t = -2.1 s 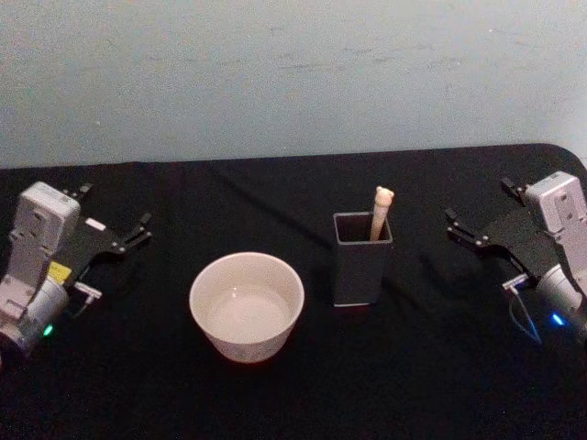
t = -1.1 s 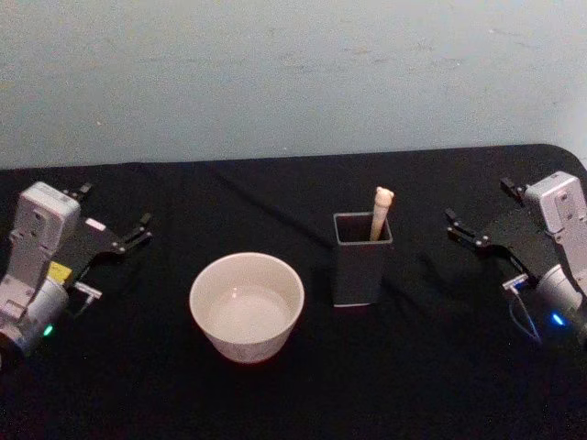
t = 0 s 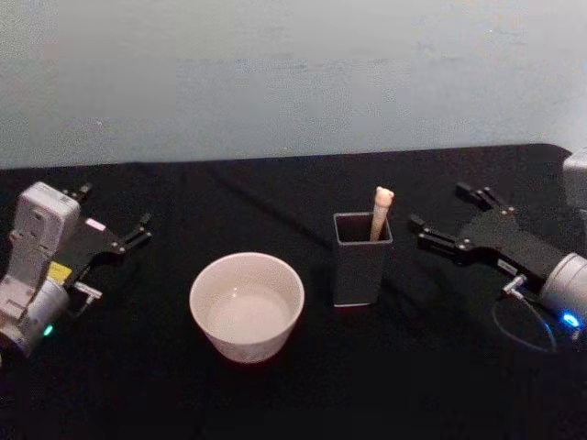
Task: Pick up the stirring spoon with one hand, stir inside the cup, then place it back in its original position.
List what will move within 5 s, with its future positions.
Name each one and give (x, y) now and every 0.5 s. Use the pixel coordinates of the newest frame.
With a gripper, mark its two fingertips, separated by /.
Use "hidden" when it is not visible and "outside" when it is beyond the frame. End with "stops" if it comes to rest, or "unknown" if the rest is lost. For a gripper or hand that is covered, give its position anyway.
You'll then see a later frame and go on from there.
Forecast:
metal spoon with beige bear handle: (374, 236) (374, 236) (374, 236) (374, 236) (374, 236) (374, 236) (374, 236) (376, 235) (376, 235) (375, 233) (382, 203)
robot's right gripper: (415, 220)/(460, 188) (390, 219)/(432, 189) (370, 217)/(411, 187) (361, 213)/(401, 183) (361, 213)/(400, 184) (361, 213)/(400, 183) (366, 207)/(393, 187) (377, 201)/(386, 195) (377, 201)/(386, 195) (377, 199)/(386, 193) (389, 163)/(398, 158)

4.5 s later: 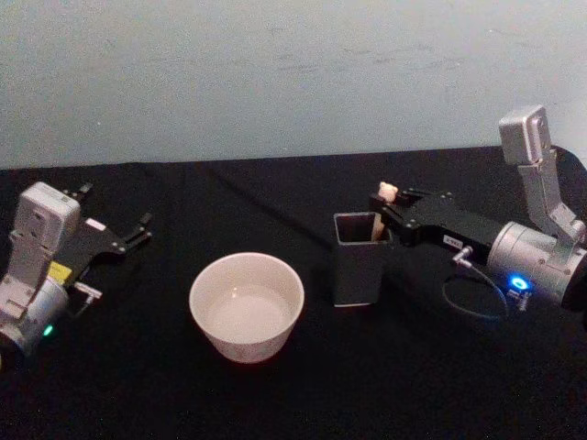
metal spoon with beige bear handle: (375, 233) (382, 203) (381, 170) (360, 159) (332, 182) (301, 214) (278, 239) (260, 260) (241, 281) (243, 261) (272, 257)
robot's right gripper: (377, 199)/(386, 193) (389, 163)/(398, 158) (395, 123)/(404, 119) (381, 102)/(390, 98) (341, 136)/(350, 131) (306, 165)/(315, 159) (281, 204)/(289, 195) (259, 231)/(267, 222) (236, 243)/(244, 233) (234, 223)/(243, 214) (269, 217)/(277, 209)

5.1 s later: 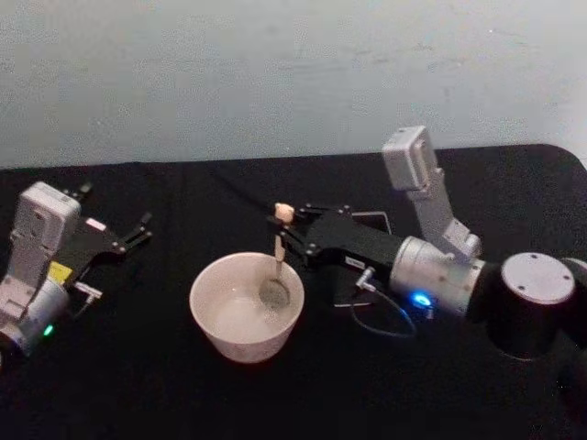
metal spoon with beige bear handle: (279, 258) (270, 285) (245, 282) (243, 263) (259, 276) (268, 285) (249, 279) (247, 270) (266, 271) (272, 278) (269, 268)
robot's right gripper: (274, 219)/(282, 210) (266, 253)/(273, 243) (236, 245)/(244, 235) (237, 220)/(246, 211) (268, 229)/(276, 220) (262, 254)/(269, 244) (236, 250)/(243, 240) (238, 232)/(246, 222) (264, 229)/(272, 220) (256, 252)/(263, 242) (221, 240)/(229, 230)

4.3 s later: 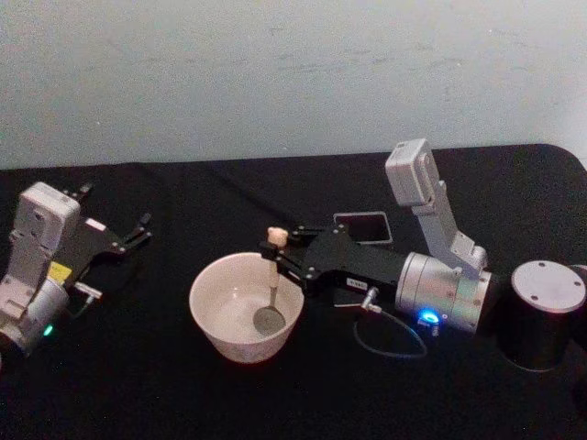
metal spoon with beige bear handle: (273, 282) (270, 272) (267, 262) (263, 252) (260, 287) (232, 287) (256, 252) (253, 265) (249, 278) (249, 264) (269, 230)
robot's right gripper: (268, 244)/(276, 234) (231, 249)/(239, 239) (222, 218)/(230, 209) (257, 213)/(265, 205) (255, 248)/(262, 238) (223, 250)/(231, 241) (249, 213)/(258, 206) (271, 237)/(279, 228) (257, 257)/(264, 248) (252, 225)/(260, 217) (270, 193)/(279, 186)

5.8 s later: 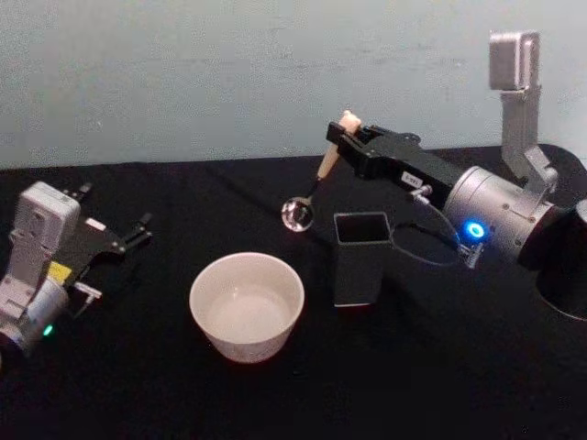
metal spoon with beige bear handle: (322, 172) (351, 153) (371, 156) (389, 160) (394, 177) (387, 200) (379, 217) (375, 228) (372, 238) stops
robot's right gripper: (336, 130)/(346, 126) (370, 108)/(380, 106) (396, 111)/(406, 109) (413, 115)/(423, 113) (415, 133)/(425, 130) (402, 154)/(412, 150) (387, 185)/(397, 180) (379, 198)/(389, 193) (379, 204)/(388, 199) (379, 204)/(389, 199) (370, 207)/(394, 194)

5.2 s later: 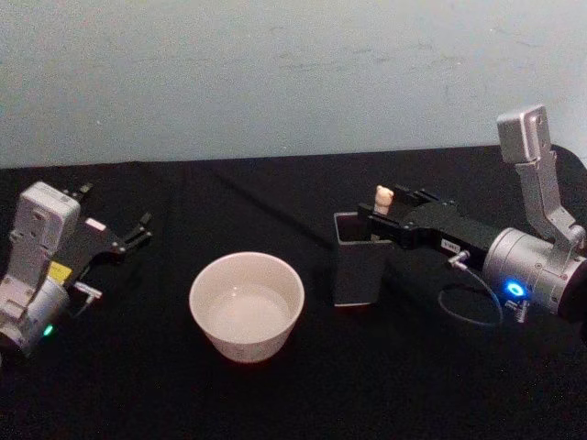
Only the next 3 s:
robot's right gripper: (366, 209)/(398, 192) (376, 167)/(424, 149) (425, 148)/(483, 140) (426, 214)/(481, 202) stops

